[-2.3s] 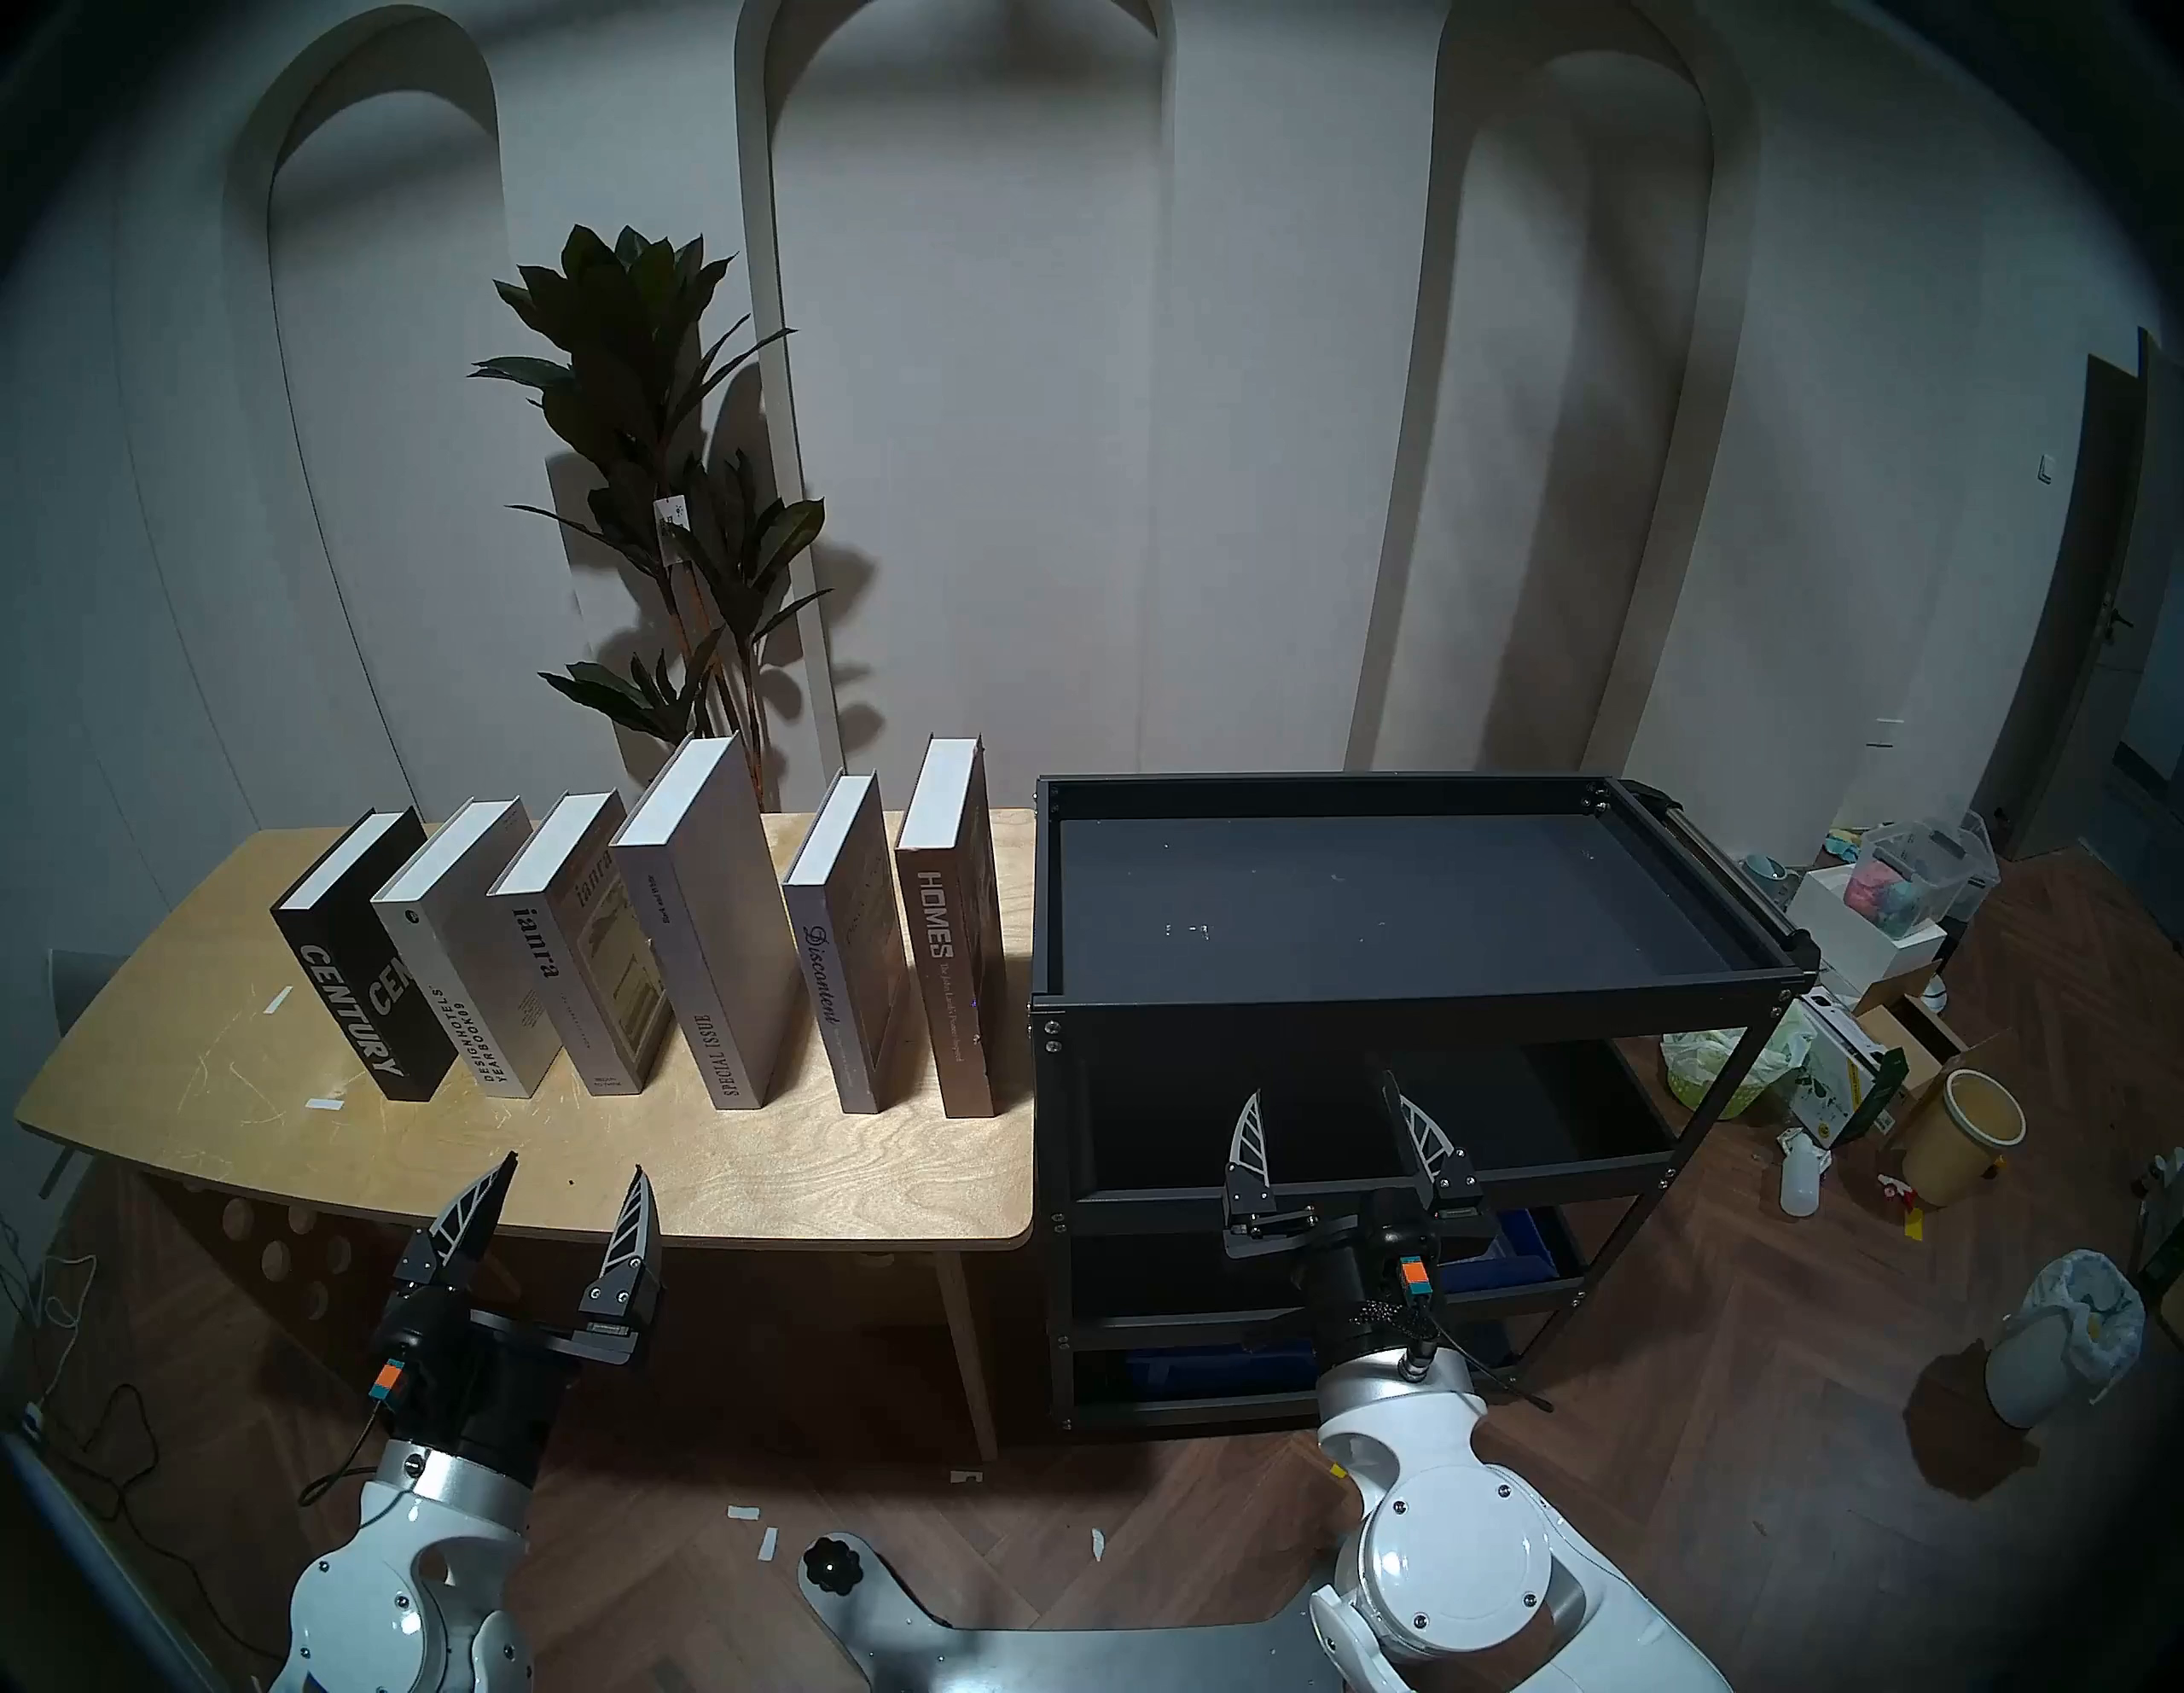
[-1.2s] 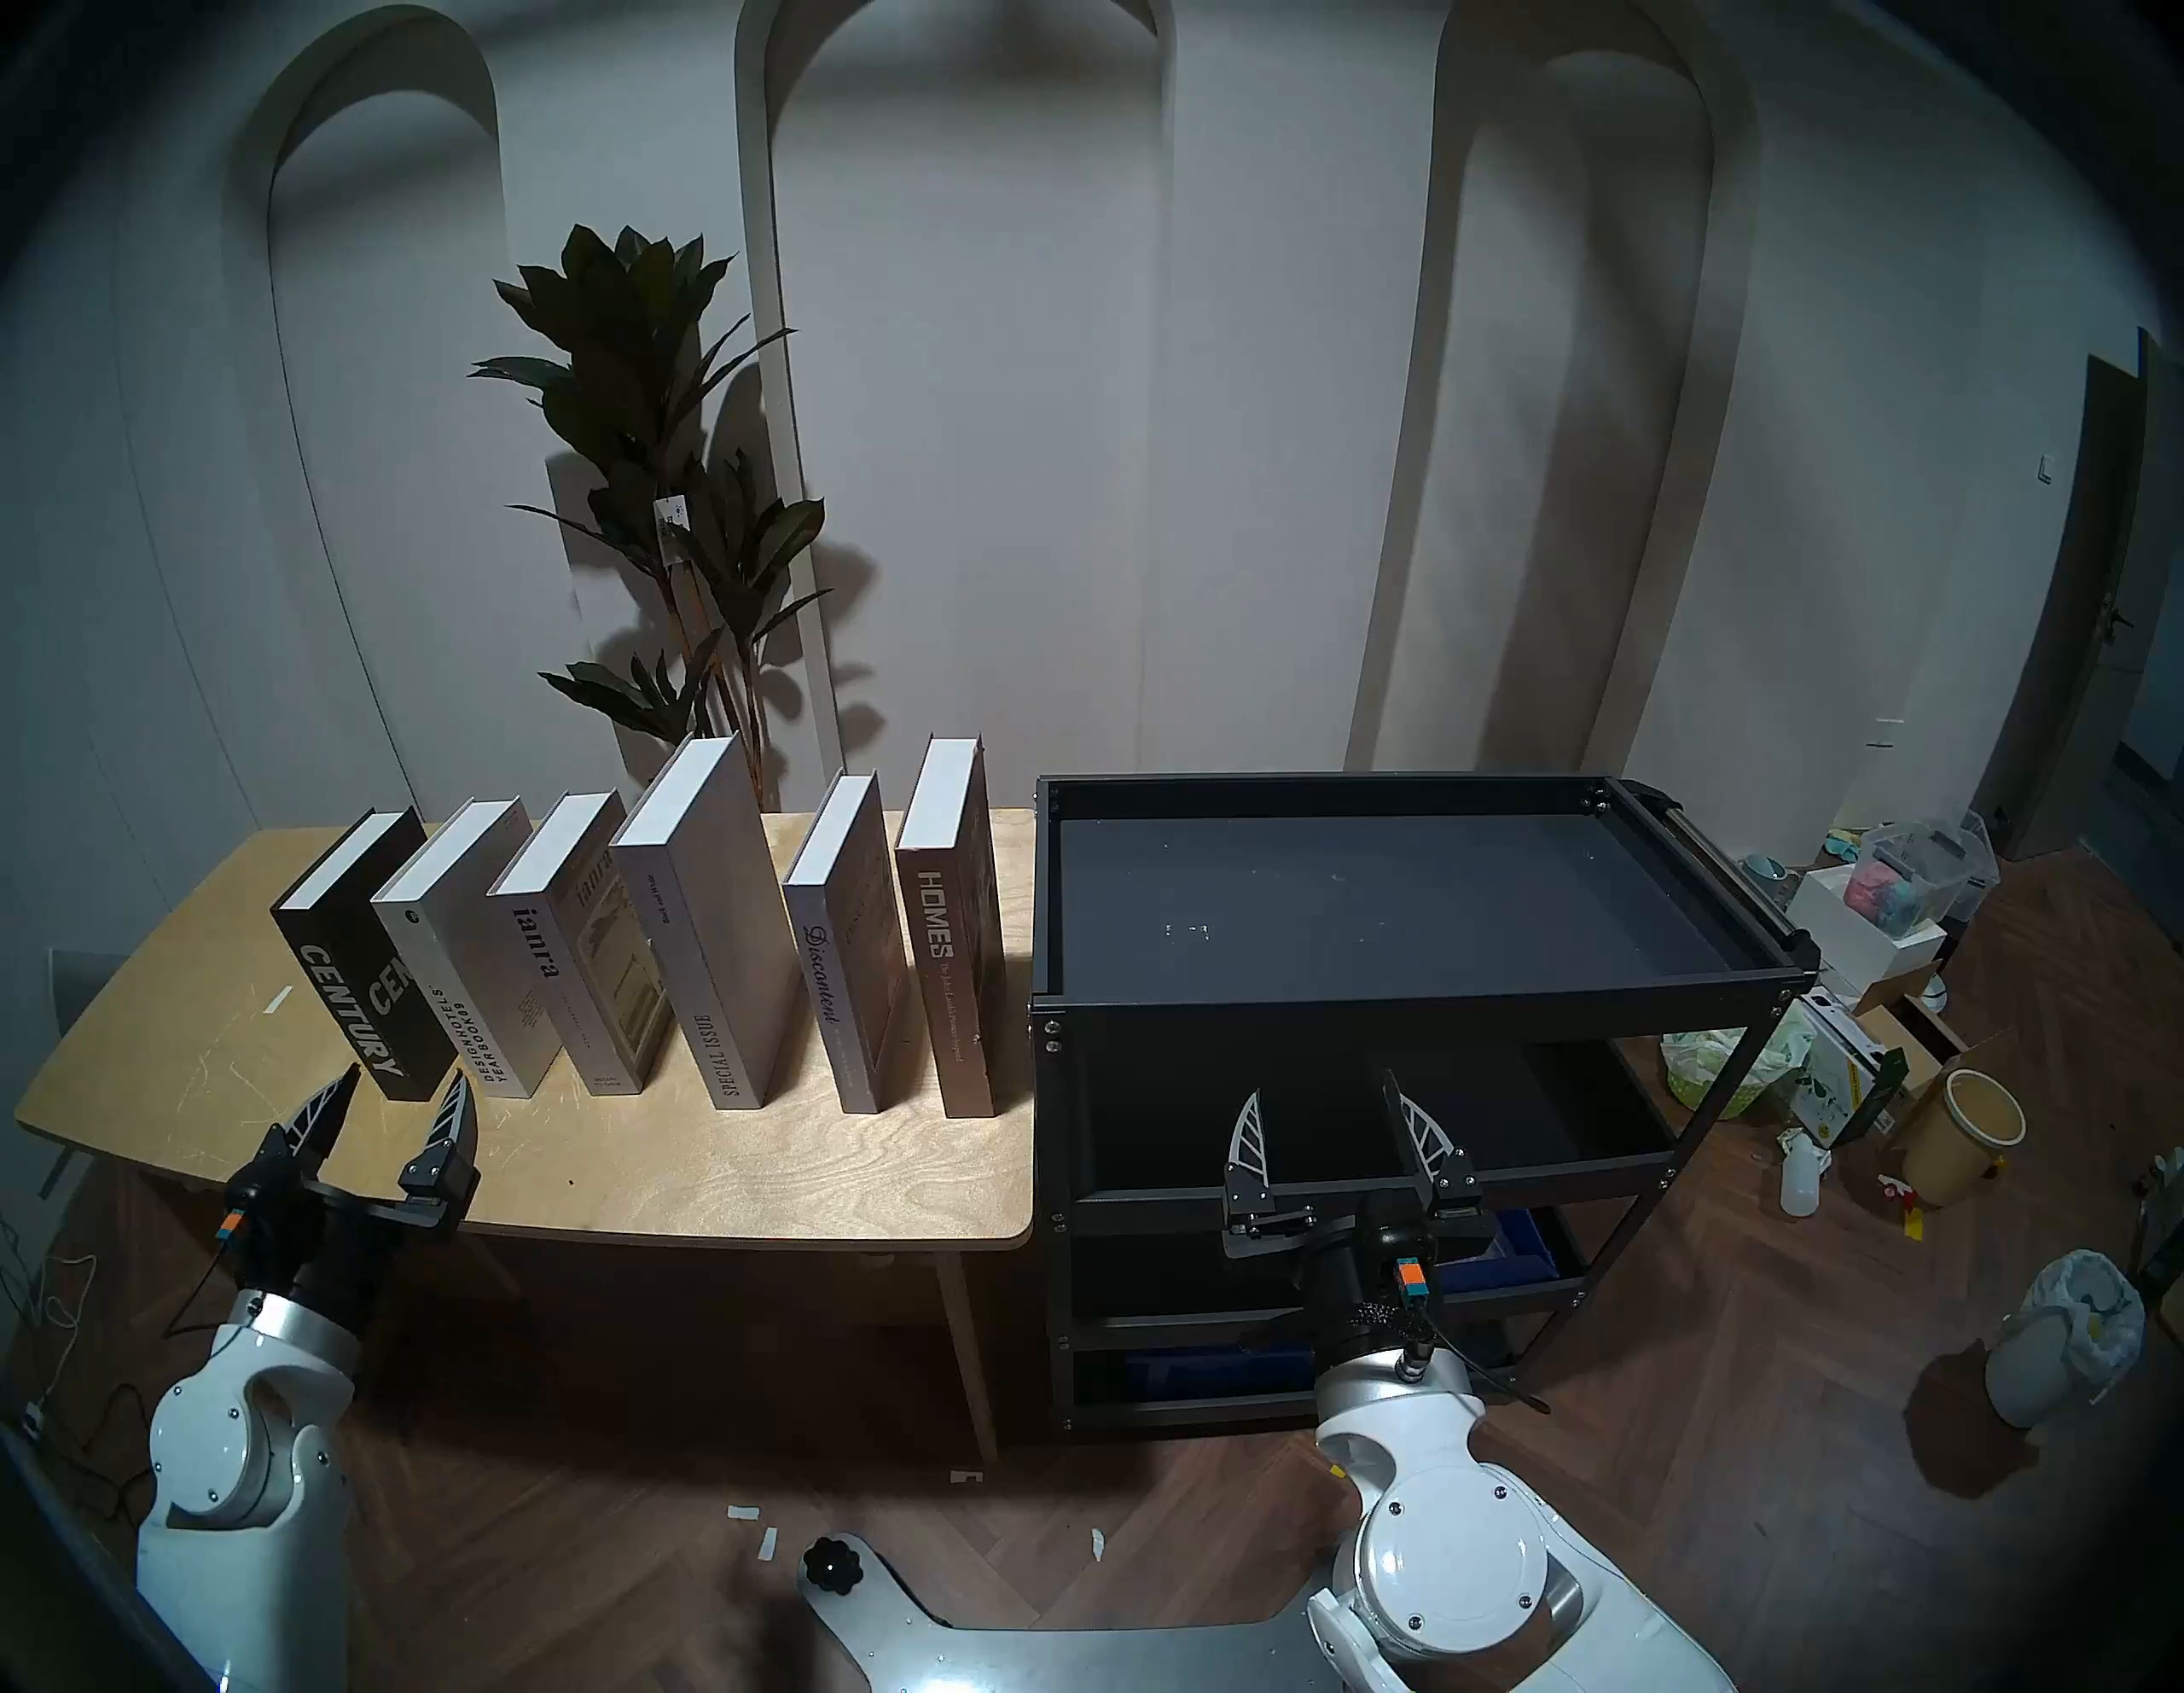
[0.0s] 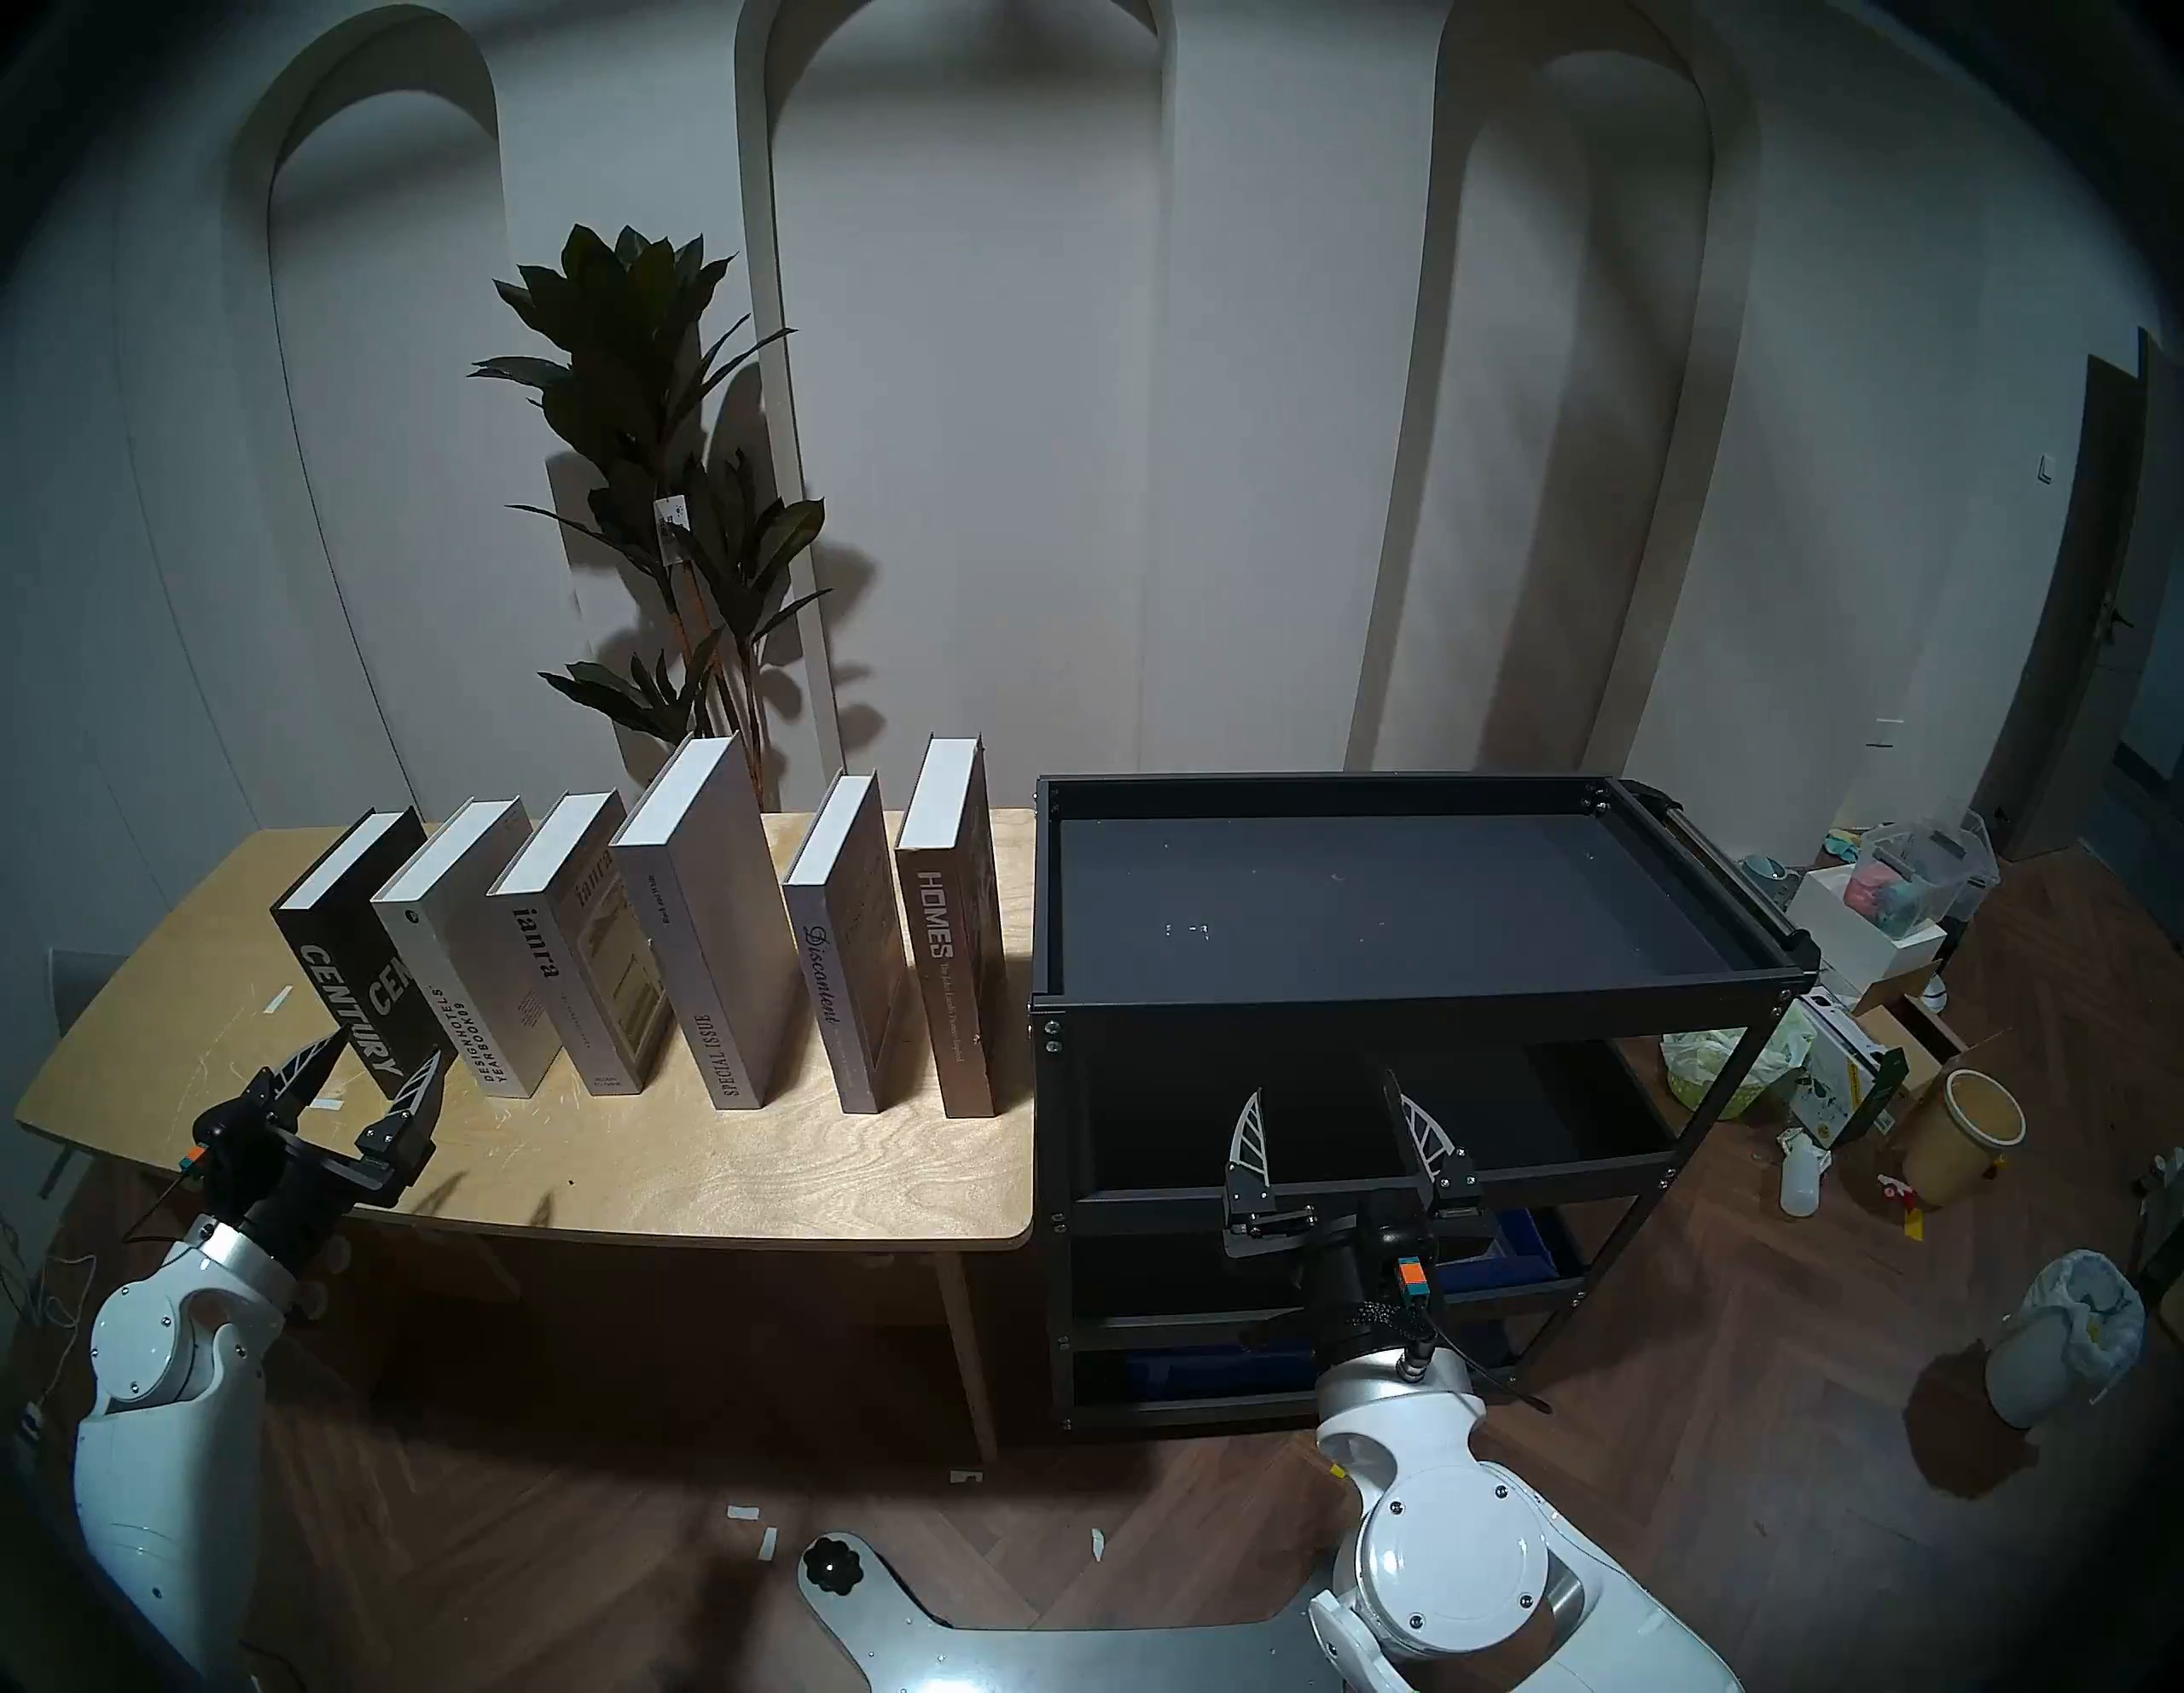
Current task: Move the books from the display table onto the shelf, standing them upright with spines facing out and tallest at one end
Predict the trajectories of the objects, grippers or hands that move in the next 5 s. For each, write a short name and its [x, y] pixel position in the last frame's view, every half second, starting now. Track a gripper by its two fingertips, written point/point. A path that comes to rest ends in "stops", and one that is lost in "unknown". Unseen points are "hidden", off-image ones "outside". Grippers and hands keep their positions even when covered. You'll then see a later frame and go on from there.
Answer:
robot's left gripper: [332, 1040]/[420, 1061] [291, 1048]/[379, 1056] [269, 1036]/[352, 1041] [260, 1025]/[338, 1033] [229, 1016]/[302, 1020] [227, 1007]/[291, 1005] [245, 1047]/[306, 1052] [273, 990]/[341, 1000] [281, 976]/[351, 985] [252, 971]/[321, 976] [255, 936]/[325, 941]

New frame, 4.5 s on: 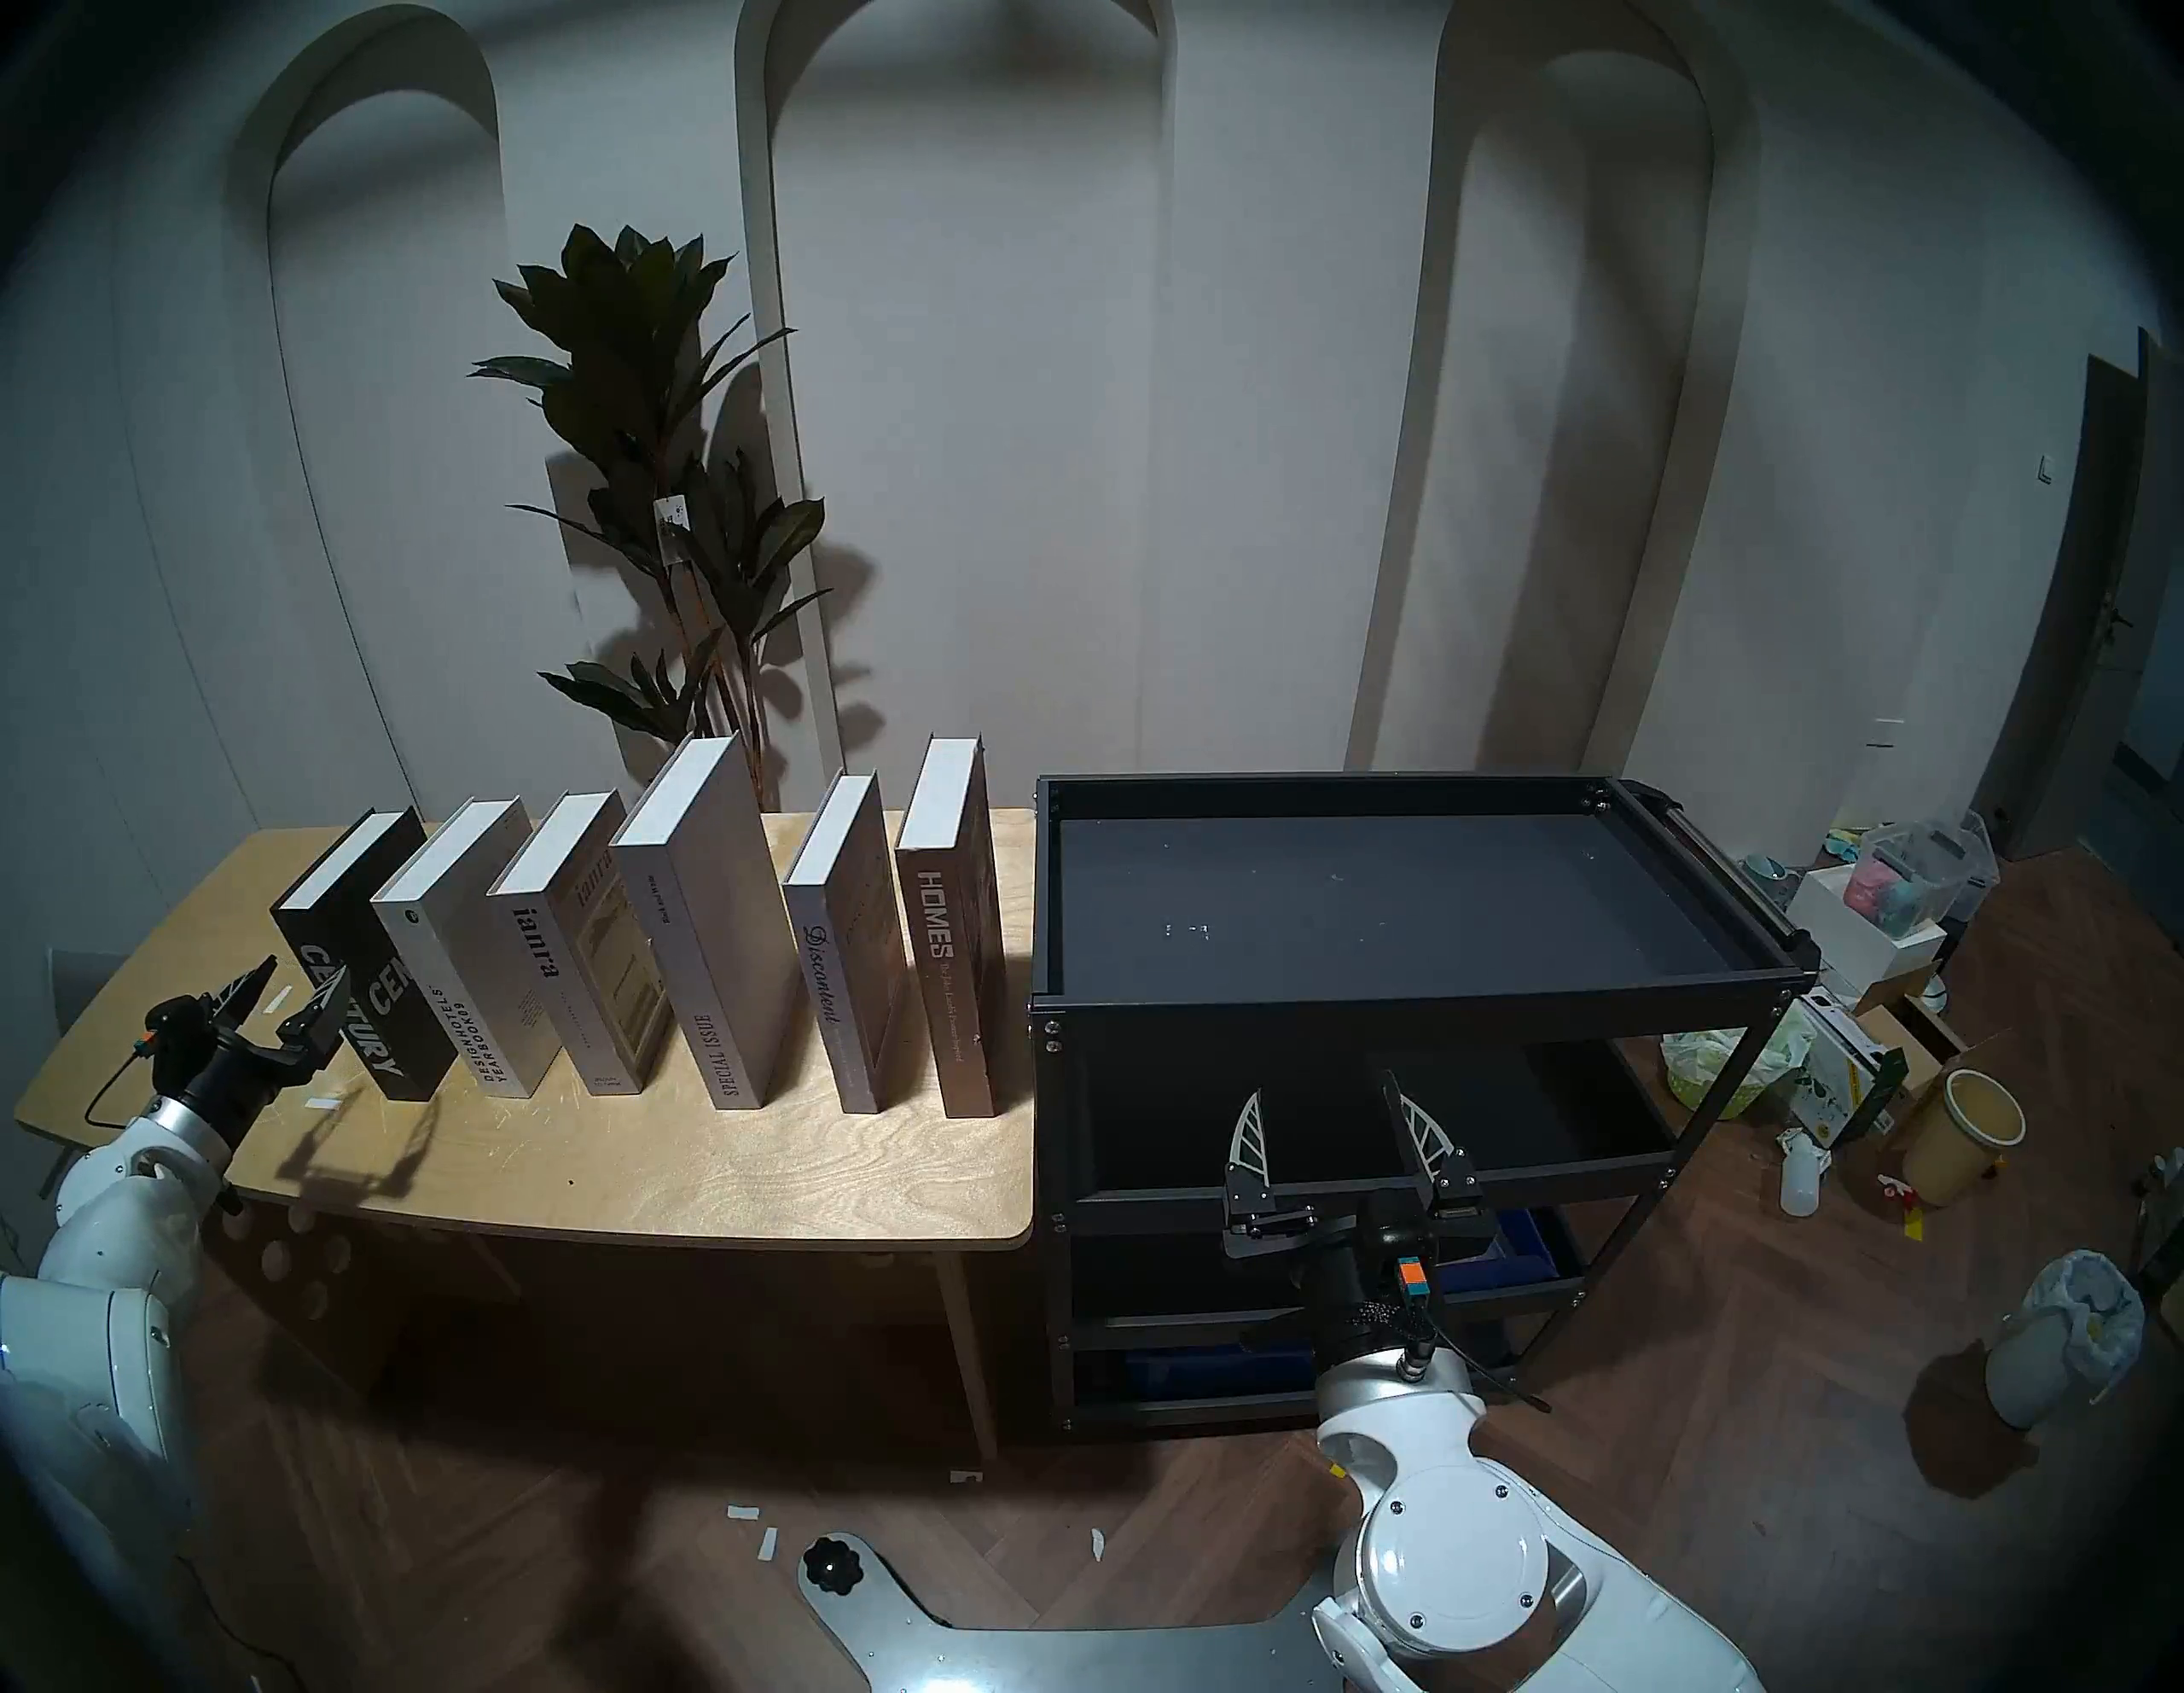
black CENTURY book: [382, 952] [382, 952] [382, 952] [369, 934] [356, 916] [323, 870] [248, 739] [229, 560] [361, 474] [527, 413] [658, 392]
robot's left gripper: [252, 971]/[321, 976] [255, 936]/[325, 941] [263, 928]/[334, 929] [274, 915]/[345, 916] [290, 905]/[320, 906] [232, 839]/[259, 844] [155, 723]/[175, 727] outside/[169, 542] [264, 404]/[285, 402] [430, 327]/[456, 325] [575, 334]/[605, 330]

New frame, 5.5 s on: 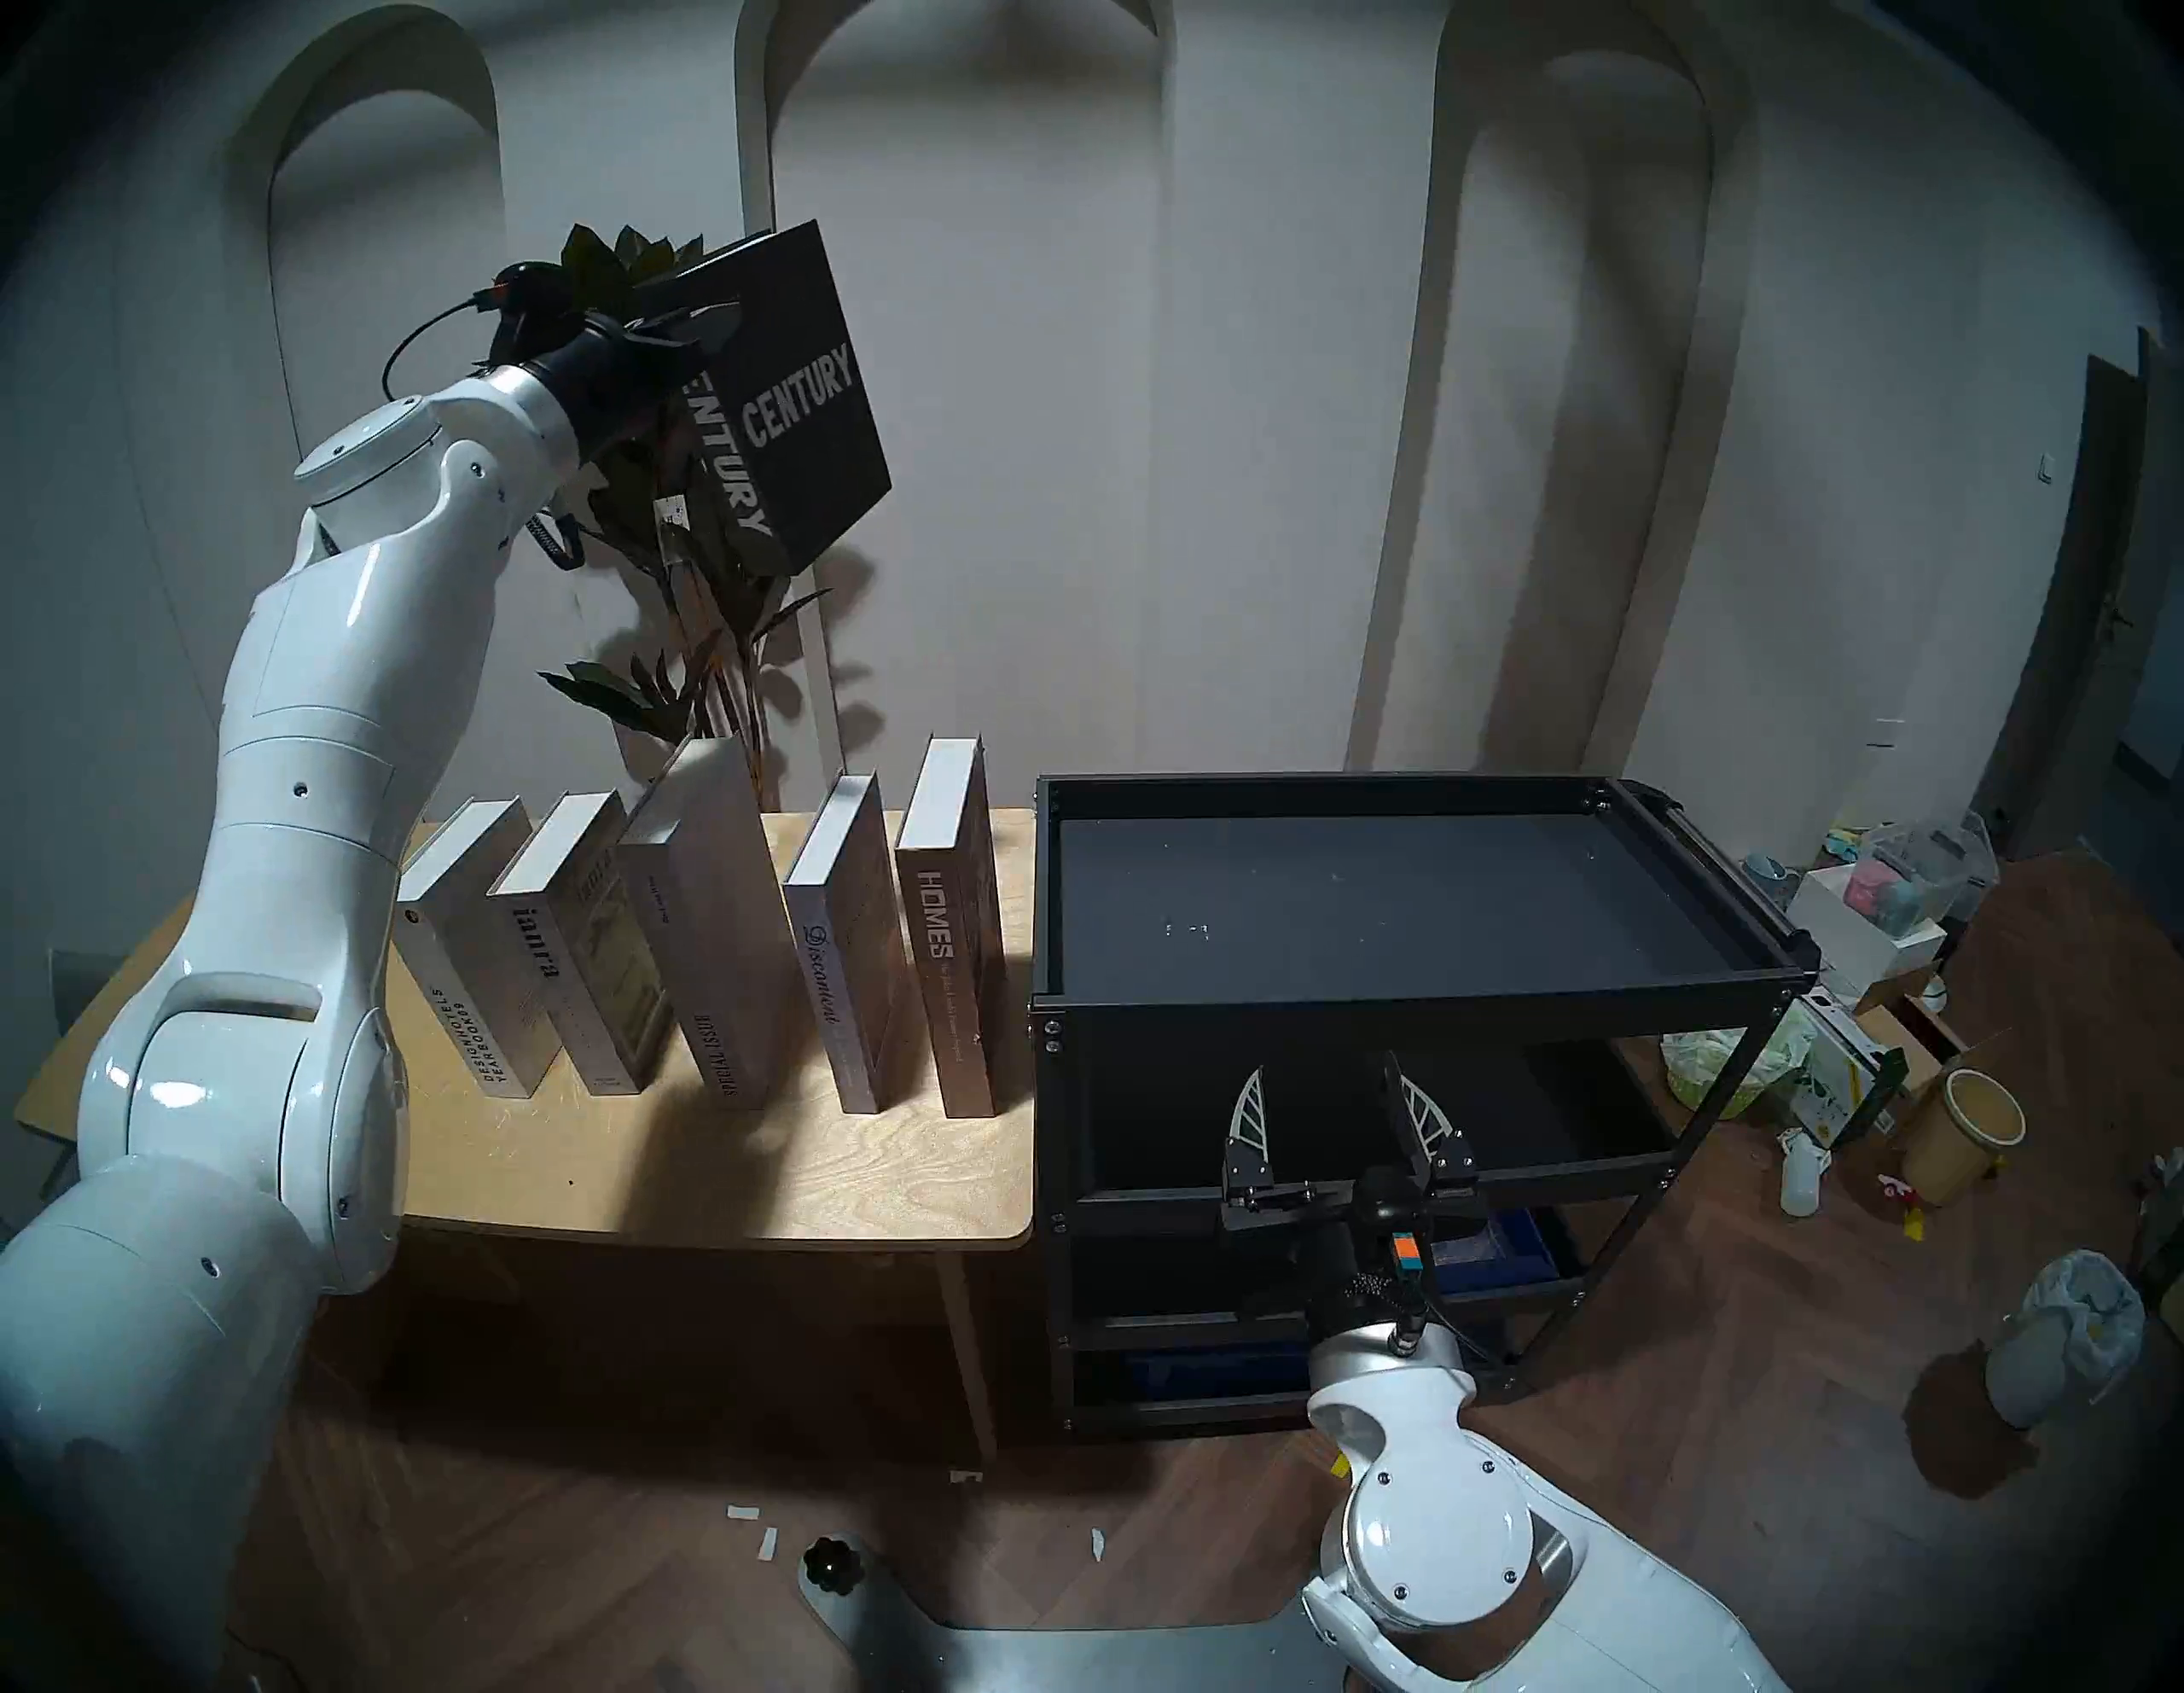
black CENTURY book: [764, 396] [801, 367] [880, 342] [970, 356] [1005, 400] [1041, 444] [1007, 410] [981, 412] [962, 438] [946, 436] [933, 448]
robot's left gripper: [676, 307]/[709, 302] [704, 272]/[740, 263] [780, 226]/[818, 215] [936, 234]/[977, 225] [981, 301]/[1023, 292] [966, 330]/[1010, 319] [913, 298]/[959, 283] [890, 304]/[938, 286] [883, 353]/[932, 334] stops
robot's right gripper: [1370, 1067]/[1250, 1072] [1381, 906]/[1255, 895] [1294, 829]/[1169, 820] [1197, 730]/[1067, 725] [1121, 647]/[989, 648] [1051, 584]/[920, 593] [1047, 525]/[922, 536] [1051, 510]/[932, 523] [1033, 523]/[918, 539] [994, 525]/[880, 547] [975, 514]/[860, 538]

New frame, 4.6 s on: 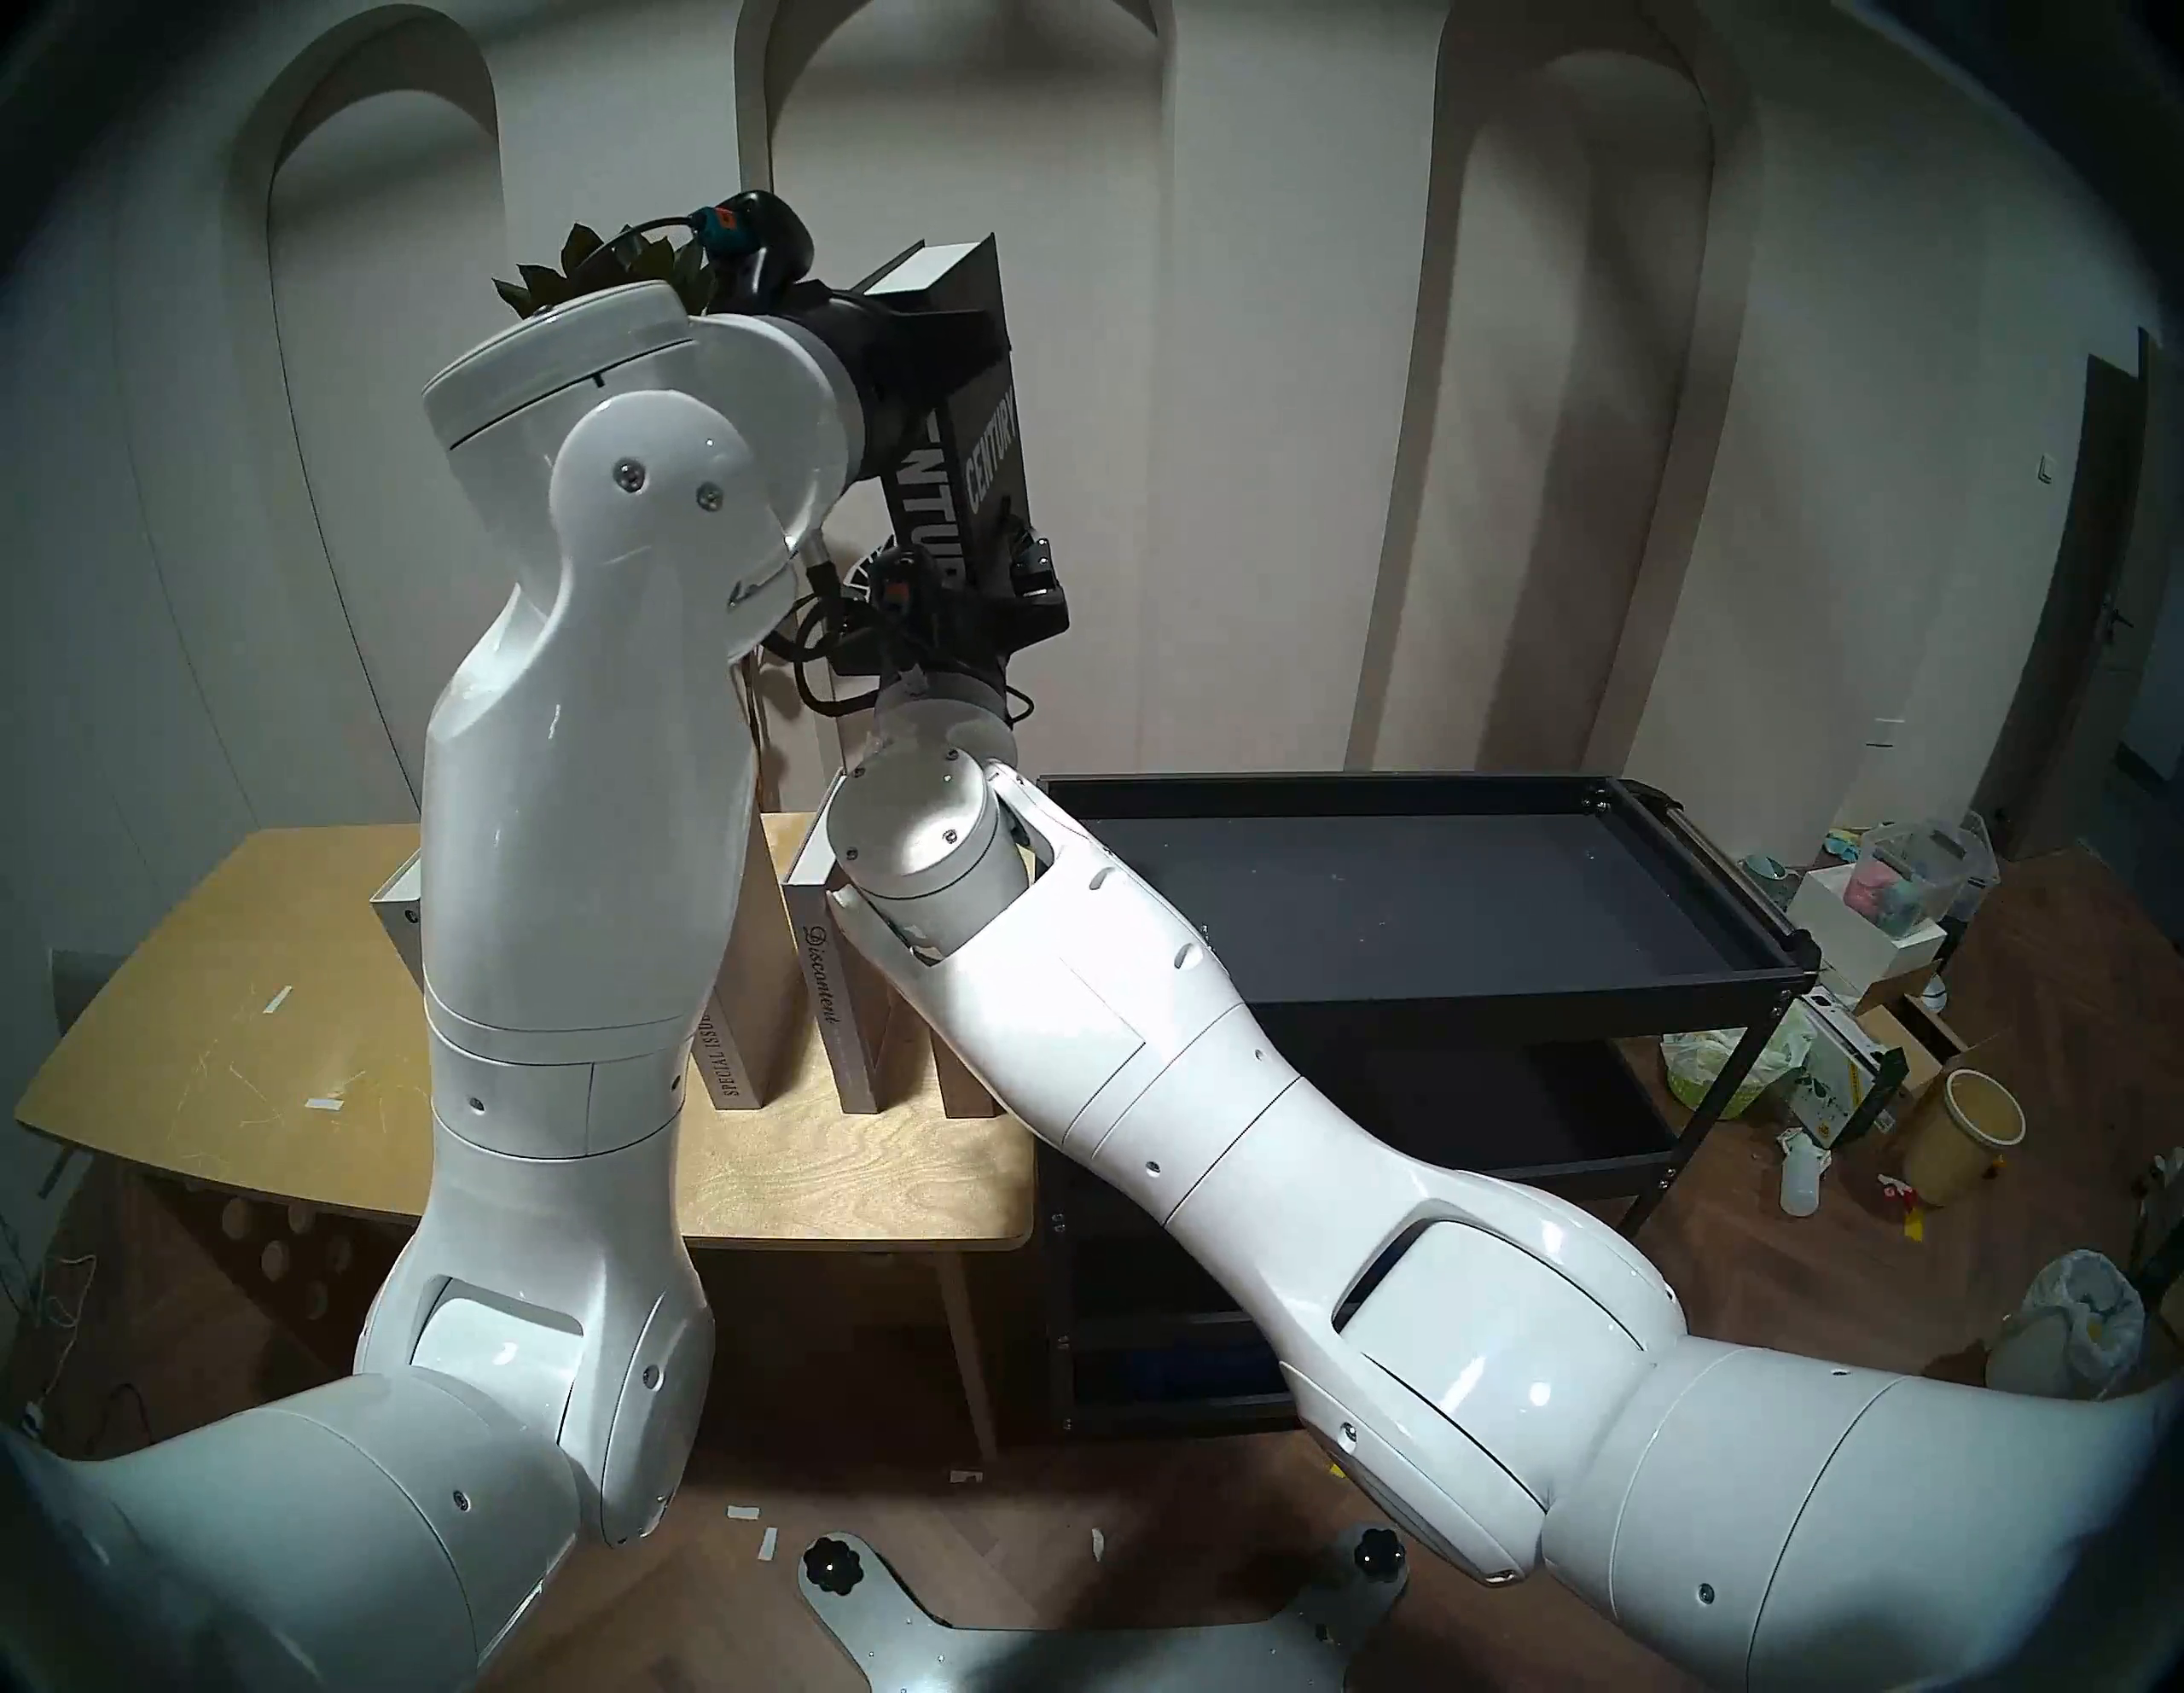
black CENTURY book: [942, 433] [930, 453] [917, 472] [908, 487] [913, 465] [937, 425] [971, 405] [1133, 367] [1308, 409] [1373, 446] [1422, 480]
robot's left gripper: [883, 356]/[934, 339] [868, 371]/[920, 352] [852, 386]/[902, 367] [851, 401]/[900, 382] [880, 351]/[1010, 295] [960, 133]/[1116, 50] outside outside outside outside [212, 436]/[294, 319]
robot's right gripper: [986, 520]/[873, 543] [972, 514]/[857, 539] [957, 508]/[840, 531] [931, 514]/[852, 527] [929, 473]/[849, 486] [923, 435]/[842, 446] [971, 426]/[894, 436] [1144, 382]/[1071, 384] [1310, 426]/[1242, 427] [1416, 480]/[1351, 481] [1426, 471]/[1361, 475]

